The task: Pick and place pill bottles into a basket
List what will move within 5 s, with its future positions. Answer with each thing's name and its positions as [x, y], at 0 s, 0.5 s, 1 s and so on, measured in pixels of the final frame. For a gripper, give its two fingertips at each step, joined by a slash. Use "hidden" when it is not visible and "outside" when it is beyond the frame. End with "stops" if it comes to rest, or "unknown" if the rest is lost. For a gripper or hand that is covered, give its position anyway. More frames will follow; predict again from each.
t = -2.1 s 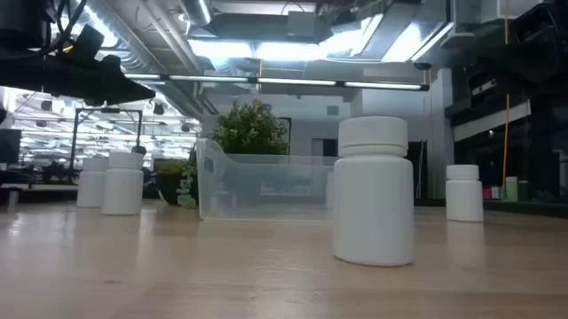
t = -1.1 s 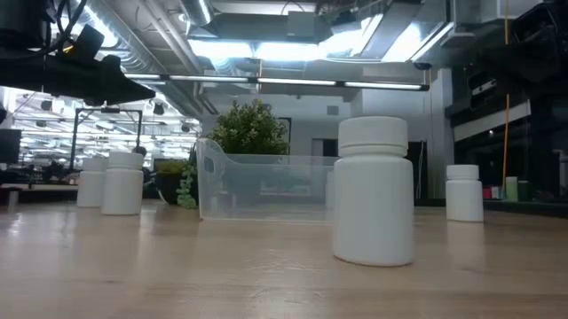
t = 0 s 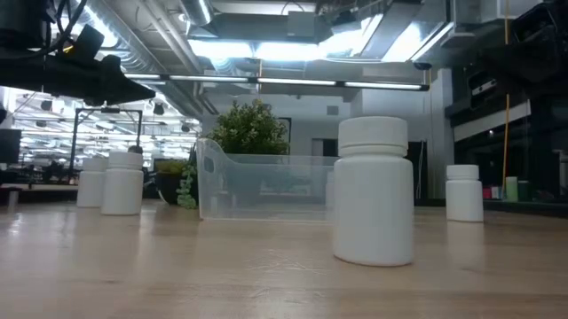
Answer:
robot's left gripper: [154, 96]/[154, 96] [154, 96]/[154, 96] [154, 96]/[154, 96] [154, 96]/[154, 96] [154, 96]/[154, 96] [154, 96]/[154, 96] [154, 95]/[154, 95] [156, 95]/[156, 95] [158, 73]/[158, 73] [165, 91]/[165, 91] [189, 92]/[189, 92]
robot's right gripper: [482, 56]/[480, 57] [482, 56]/[480, 57] [482, 56]/[480, 57] [482, 56]/[480, 57] [482, 56]/[480, 57] [482, 56]/[480, 57] [482, 56]/[480, 57] [482, 57]/[480, 58] [450, 73]/[449, 74] [445, 78]/[444, 78] [436, 75]/[436, 76]

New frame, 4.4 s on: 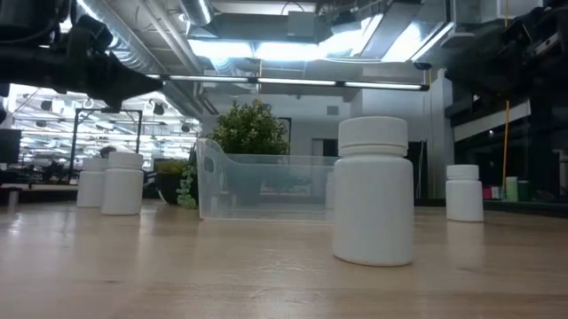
robot's left gripper: [163, 88]/[163, 88] [185, 88]/[185, 88] [195, 89]/[195, 89] [196, 82]/[194, 78] [182, 74]/[176, 66] [176, 37]/[167, 24] [169, 51]/[158, 41] [154, 90]/[140, 81] [134, 136]/[124, 133] [133, 150]/[120, 147] [132, 157]/[121, 156]
robot's right gripper: [446, 76]/[445, 76] [439, 73]/[439, 74] [431, 69]/[430, 69] [431, 65]/[430, 65] [431, 65]/[430, 65] [431, 65]/[430, 66] [431, 74]/[431, 75] [431, 75]/[431, 75] [433, 83]/[432, 84] stops

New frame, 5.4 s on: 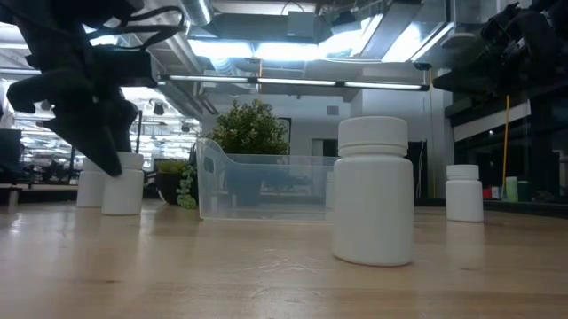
white pill bottle: [123, 183] [124, 183] [117, 183] [135, 143] [152, 105] [186, 103] [225, 109] [240, 125] [242, 148] [244, 168] [244, 177]
robot's left gripper: [133, 173]/[120, 176] [139, 166]/[127, 168] [135, 166]/[125, 167] [151, 129]/[140, 127] [161, 87]/[152, 82] [203, 70]/[192, 65] [240, 95]/[236, 92] [248, 111]/[244, 109] [250, 134]/[246, 133] [252, 156]/[249, 156] [252, 160]/[249, 161]

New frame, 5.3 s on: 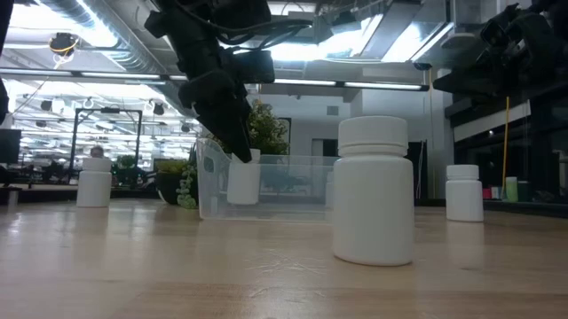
robot's left gripper: [252, 160]/[249, 161] [252, 160]/[249, 161] [251, 158]/[248, 159] [246, 131]/[240, 131] [217, 85]/[211, 84] [189, 72]/[184, 67] [163, 104]/[163, 101] [135, 103]/[137, 101] [103, 107]/[106, 106] [99, 114]/[108, 112] [96, 124]/[109, 122]

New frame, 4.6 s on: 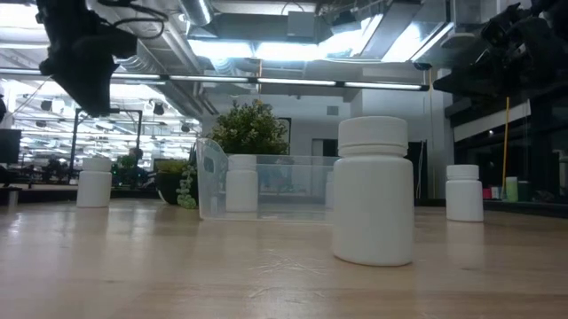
white pill bottle: [95, 183] [95, 183] [95, 183] [95, 183] [96, 183] [99, 183] [101, 183] [107, 182] [121, 172] [135, 163] [157, 137]
robot's left gripper: [96, 119]/[105, 118] [96, 125]/[109, 125] [97, 136]/[107, 140] [98, 143]/[107, 149] [98, 151]/[107, 159] [81, 176]/[87, 187] [85, 178]/[90, 188] [103, 180]/[106, 188] [110, 179]/[112, 186] [127, 173]/[126, 177] [152, 135]/[152, 135]

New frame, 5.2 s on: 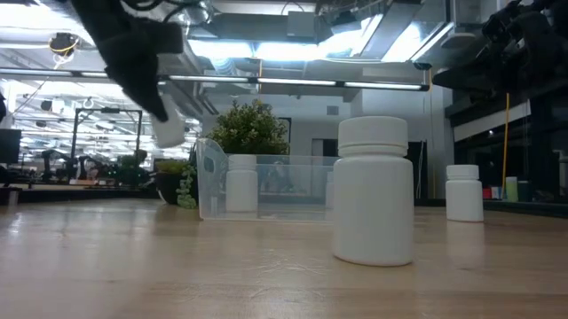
white pill bottle: [167, 121] [202, 103] [236, 95] [275, 97] [283, 128] [282, 151] [283, 167] [281, 179] [280, 183] stops
robot's left gripper: [167, 122]/[167, 120] [200, 102]/[198, 96] [241, 93]/[236, 88] [280, 101]/[274, 98] [286, 125]/[281, 125] [283, 152]/[278, 153] [284, 168]/[279, 171] [281, 179]/[275, 184] stops

